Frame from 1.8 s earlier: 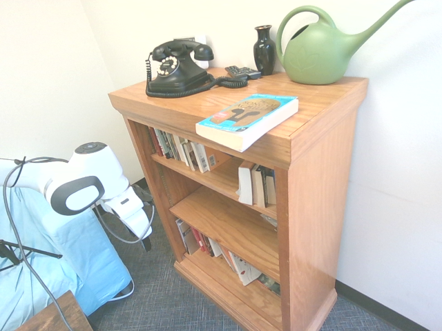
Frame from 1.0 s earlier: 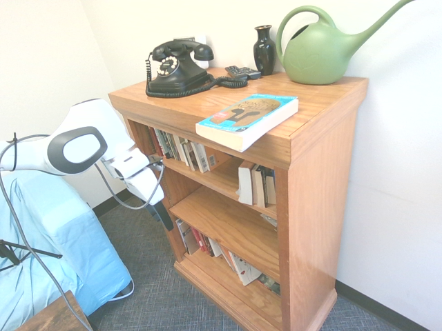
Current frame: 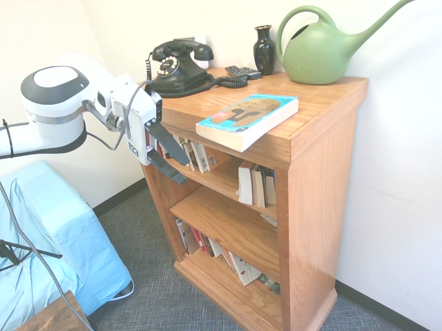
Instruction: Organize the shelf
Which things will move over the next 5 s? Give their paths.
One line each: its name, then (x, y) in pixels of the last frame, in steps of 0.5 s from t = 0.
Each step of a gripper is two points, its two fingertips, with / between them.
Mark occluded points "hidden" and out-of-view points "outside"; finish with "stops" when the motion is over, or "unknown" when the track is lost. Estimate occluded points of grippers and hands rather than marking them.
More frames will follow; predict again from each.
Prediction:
blue paperback book: (247, 121) (247, 121) (247, 121) (247, 121) (247, 121) (247, 121) (249, 121) (243, 115) (226, 99) (210, 84) (192, 85)
gripper: (185, 162)/(182, 179) (192, 138)/(191, 164) (208, 128)/(208, 158) (219, 123)/(218, 153) (225, 118)/(225, 149) (224, 115)/(227, 147) (226, 120)/(229, 152) (233, 129)/(234, 148) (235, 132)/(235, 139) (210, 113)/(211, 118) (162, 114)/(163, 117)

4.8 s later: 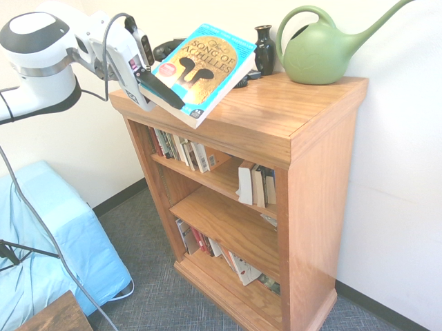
blue paperback book: (200, 74) (181, 100) (161, 125) (147, 150) (157, 169) (172, 181) (187, 188) (198, 183) (189, 171) (196, 177) (197, 175)
gripper: (180, 106)/(181, 110) (134, 134)/(135, 135) (131, 166)/(131, 166) (135, 185)/(134, 184) (147, 203)/(146, 201) (163, 212)/(161, 211) (178, 216)/(176, 214) (189, 209)/(186, 207) (178, 194)/(175, 192) (180, 195)/(178, 193) (181, 190)/(178, 188)

